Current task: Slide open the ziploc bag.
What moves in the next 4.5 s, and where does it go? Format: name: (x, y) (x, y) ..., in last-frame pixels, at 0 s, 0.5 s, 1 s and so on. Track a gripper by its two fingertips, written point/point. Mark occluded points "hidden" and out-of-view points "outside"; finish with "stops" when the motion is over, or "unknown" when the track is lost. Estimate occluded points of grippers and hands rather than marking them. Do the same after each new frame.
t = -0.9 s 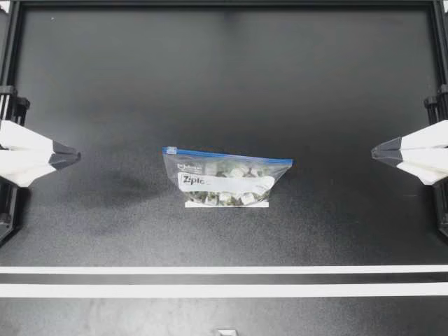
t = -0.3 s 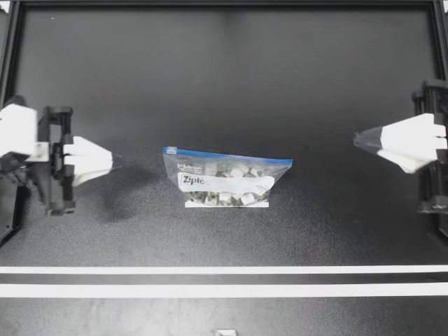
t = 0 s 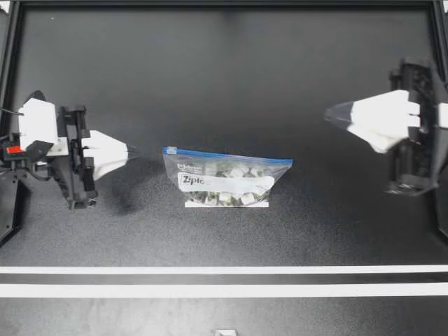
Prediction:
left gripper: (139, 150)/(140, 153) (162, 149)/(170, 176) (171, 160)/(172, 167) (174, 166)/(175, 169) (175, 168)/(176, 171) (175, 168)/(176, 171) (175, 169)/(176, 171) (172, 168)/(173, 171) stops
right gripper: (326, 112)/(325, 117) (271, 94)/(270, 101) (208, 108)/(207, 124) (175, 145)/(174, 163) (169, 157)/(169, 174) (171, 159)/(171, 174) (184, 164)/(184, 170) (224, 164)/(223, 170) (270, 158)/(270, 165) (282, 158)/(281, 167)

